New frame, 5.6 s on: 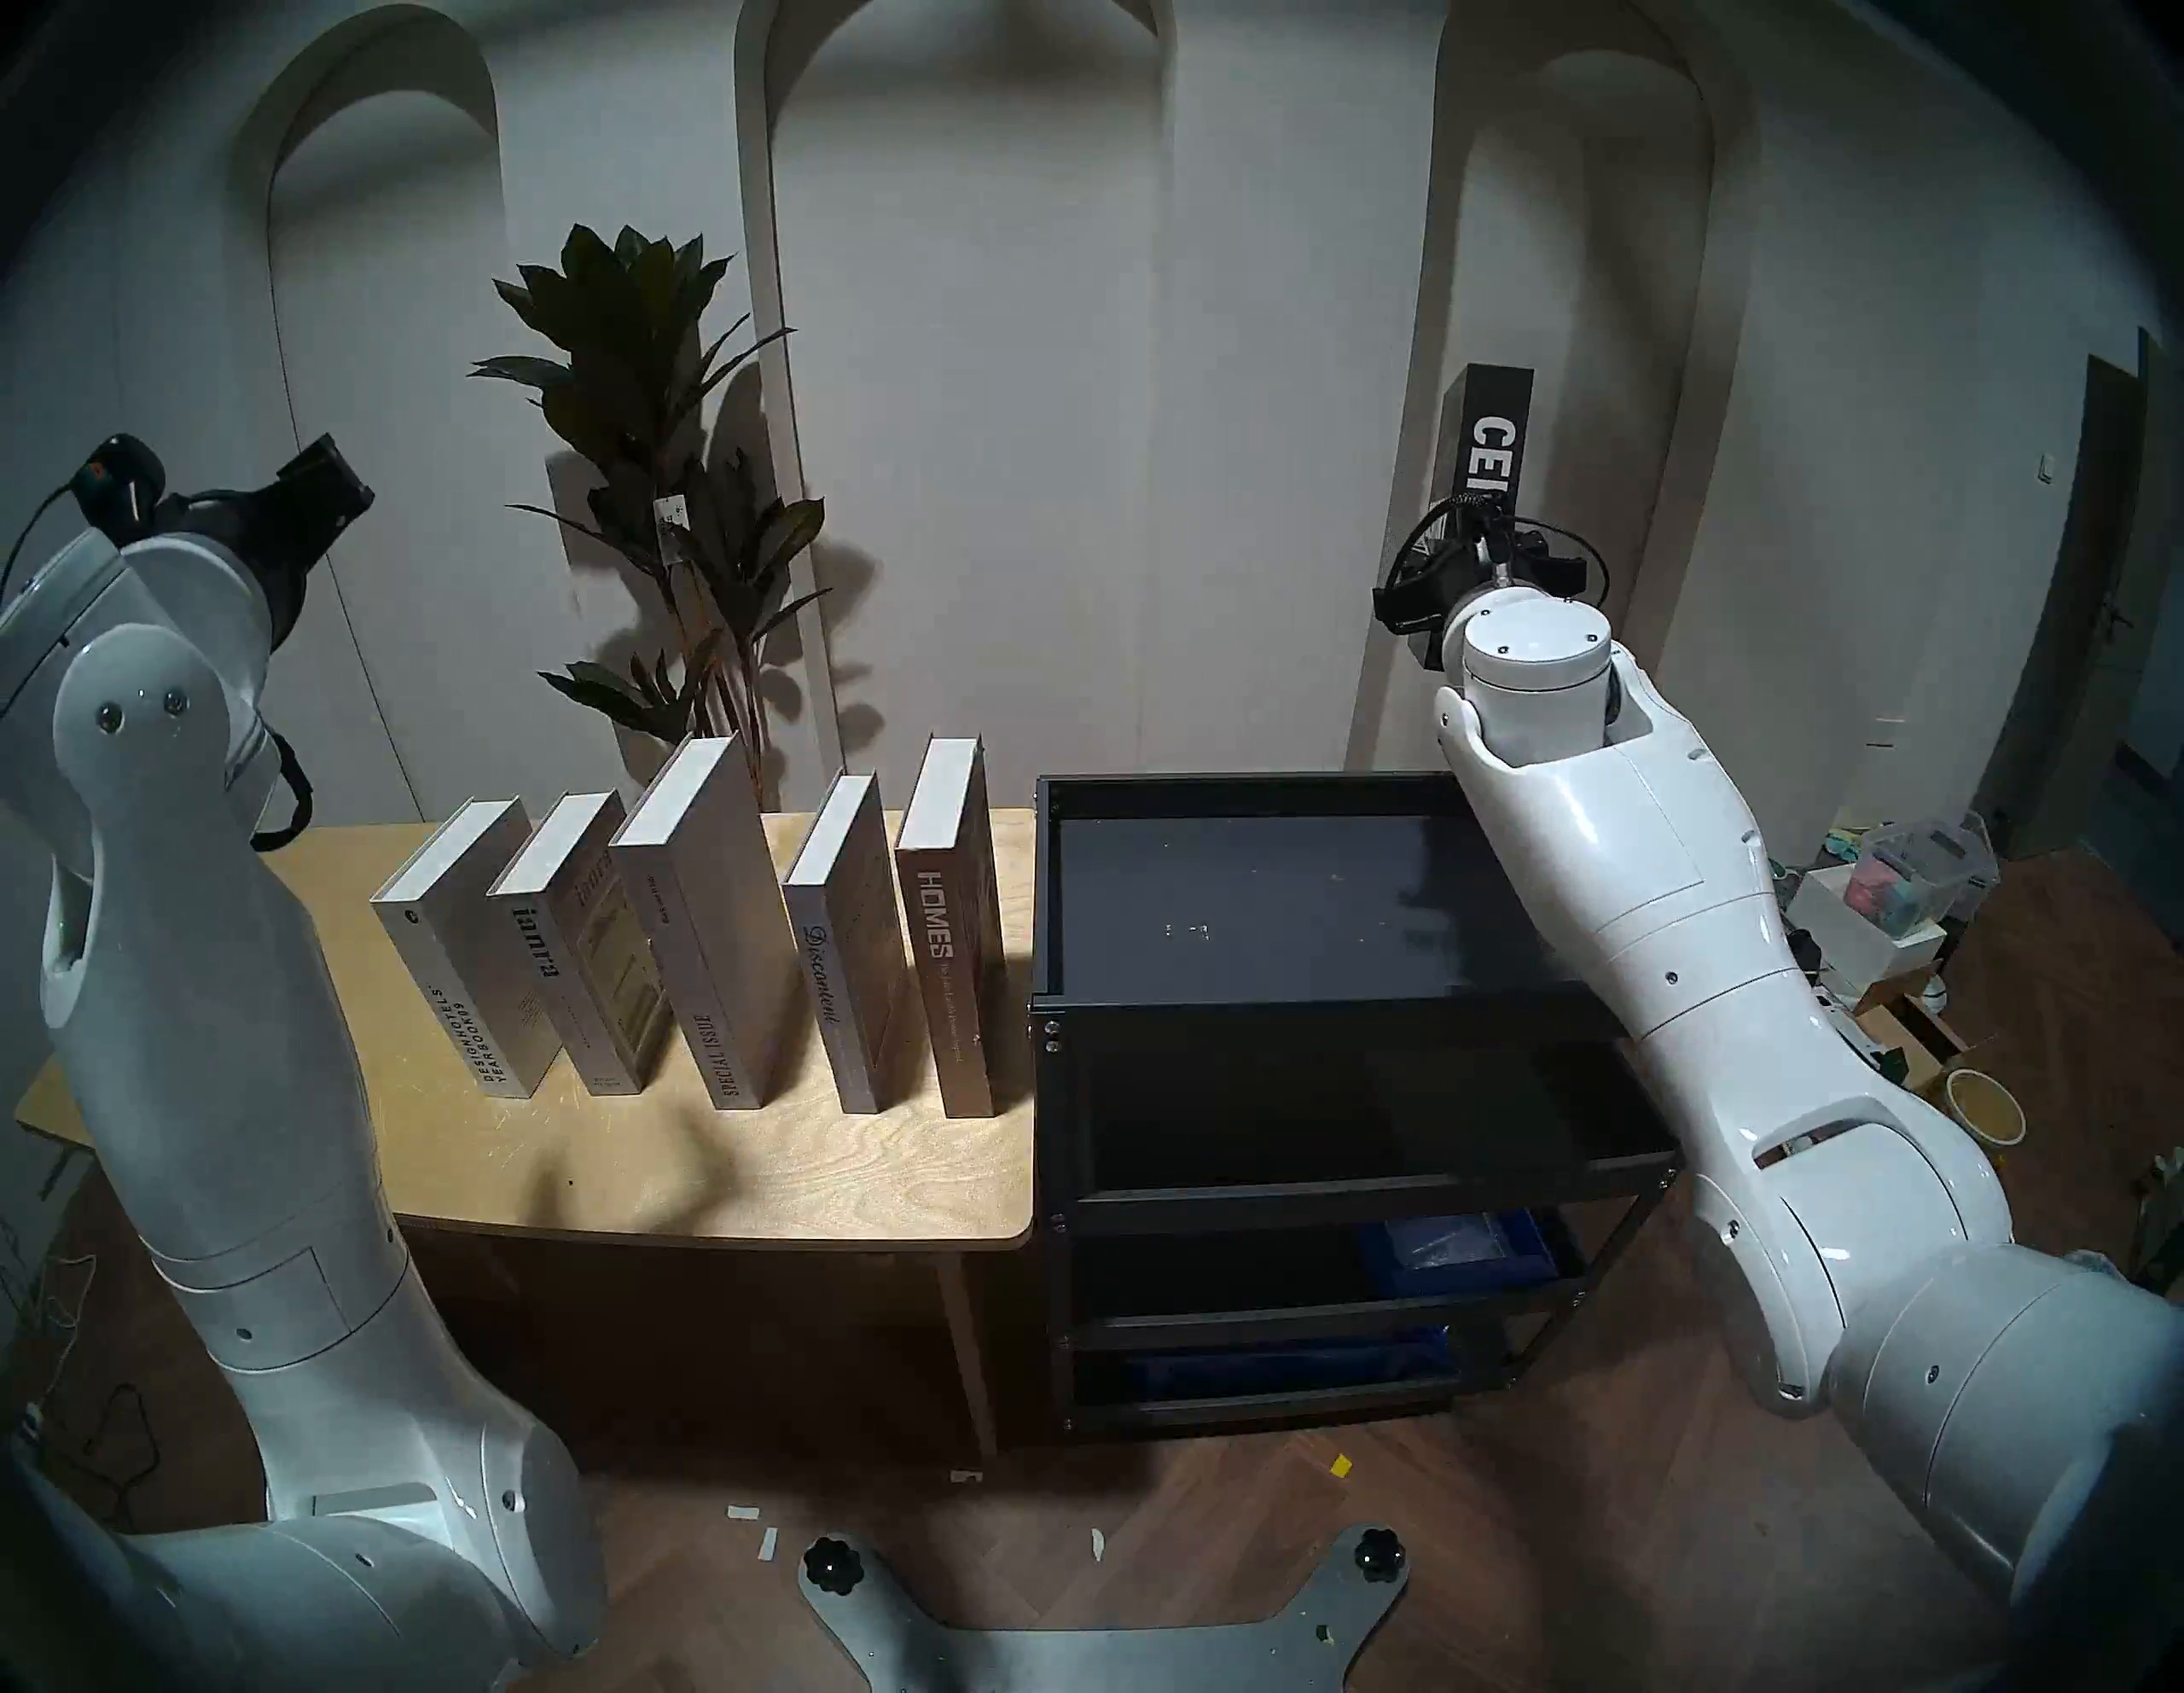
black CENTURY book: [1478, 519] [1488, 536] [1512, 546] [1603, 586] [1644, 623] [1672, 660] [1686, 681] [1679, 685] [1677, 712] [1676, 739] [1691, 775]
robot's left gripper: [197, 579]/[297, 484] [209, 649]/[317, 565] [212, 705]/[326, 631] [202, 763]/[319, 699] [203, 813]/[322, 759] [185, 832]/[299, 781] [204, 828]/[324, 789] [233, 804]/[360, 790] [233, 786]/[363, 785] stops
robot's right gripper: [1468, 530]/[1405, 540] [1484, 547]/[1423, 562] [1508, 557]/[1449, 578] [1594, 595]/[1537, 614] [1688, 637]/[1629, 651] [1694, 701]/[1635, 704] [1674, 654]/[1617, 666] [1679, 685]/[1626, 702] [1679, 710]/[1630, 731] [1663, 741]/[1618, 768] [1686, 780]/[1641, 800]

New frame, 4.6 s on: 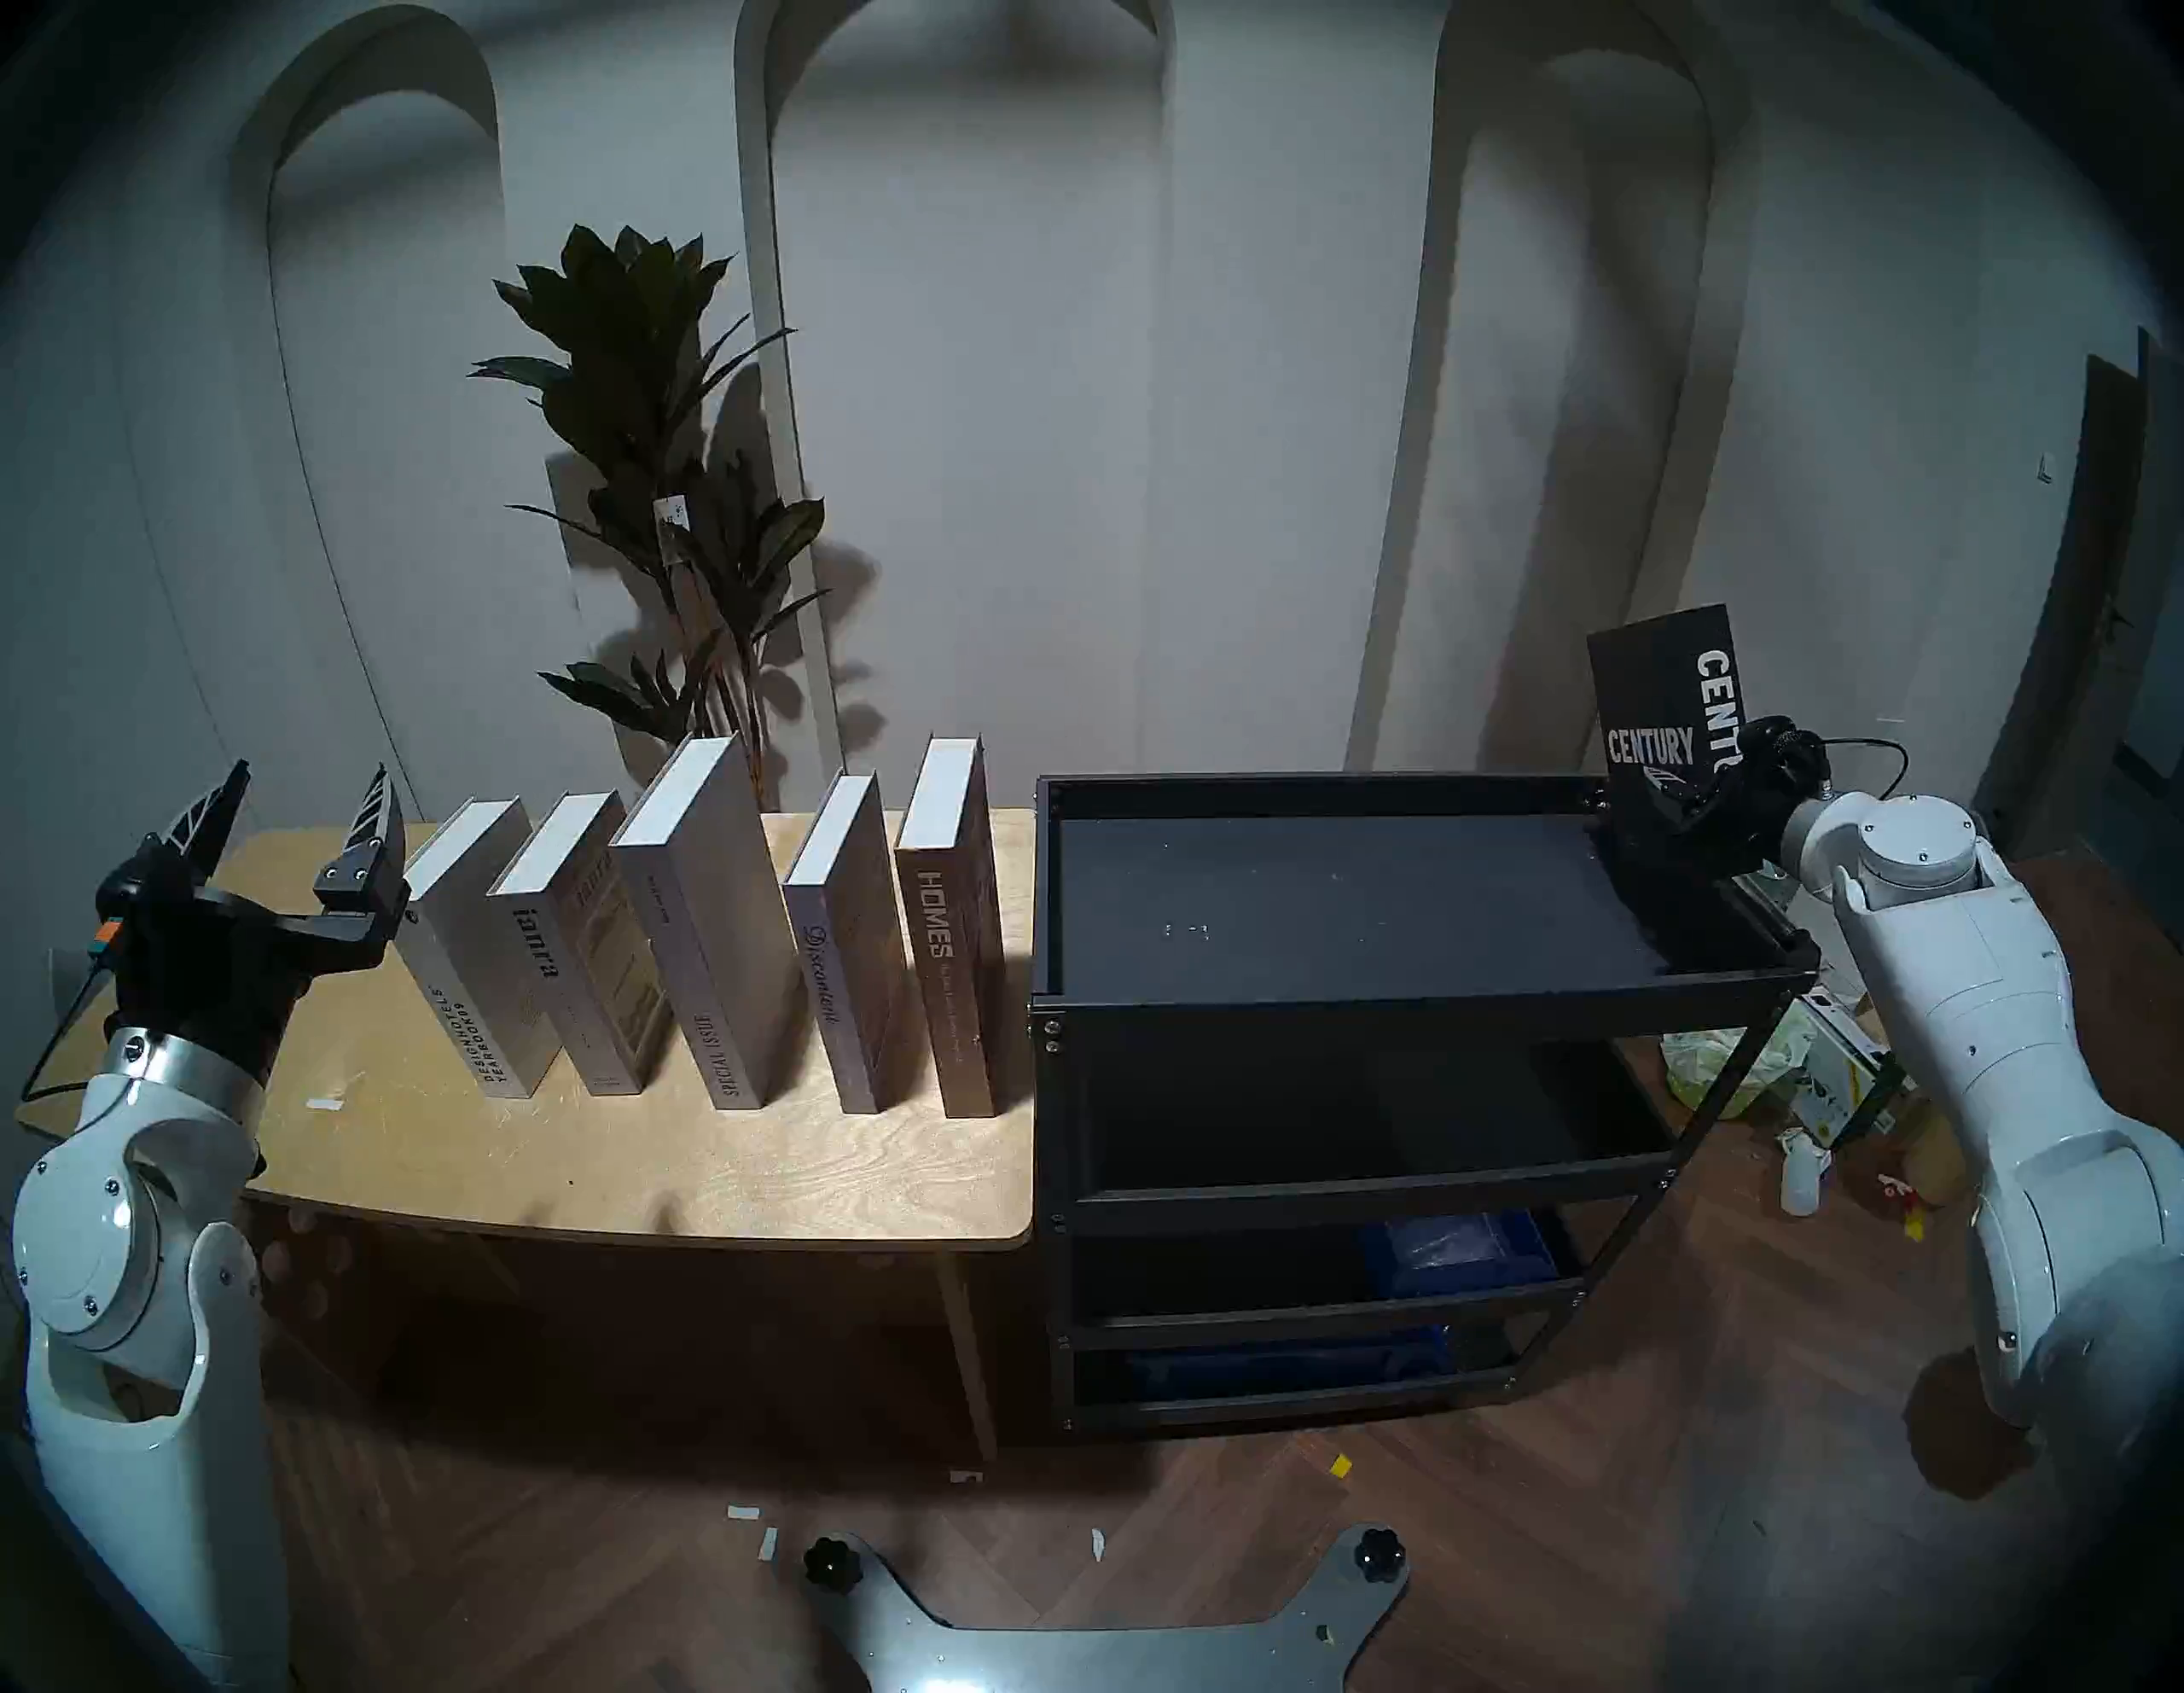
black CENTURY book: [1676, 744] [1694, 783] [1713, 823] [1736, 840] [1749, 848] [1747, 849] [1720, 846] [1705, 834] [1718, 825] [1750, 841] [1768, 843]
robot's right gripper: [1672, 740]/[1627, 765] [1684, 795]/[1640, 814] [1710, 823]/[1666, 842] [1718, 873]/[1676, 892] [1740, 881]/[1702, 895] [1769, 880]/[1705, 899] [1747, 852]/[1676, 868] [1720, 818]/[1650, 829] [1699, 806]/[1662, 810] [1752, 847]/[1714, 853] [1768, 847]/[1730, 855]

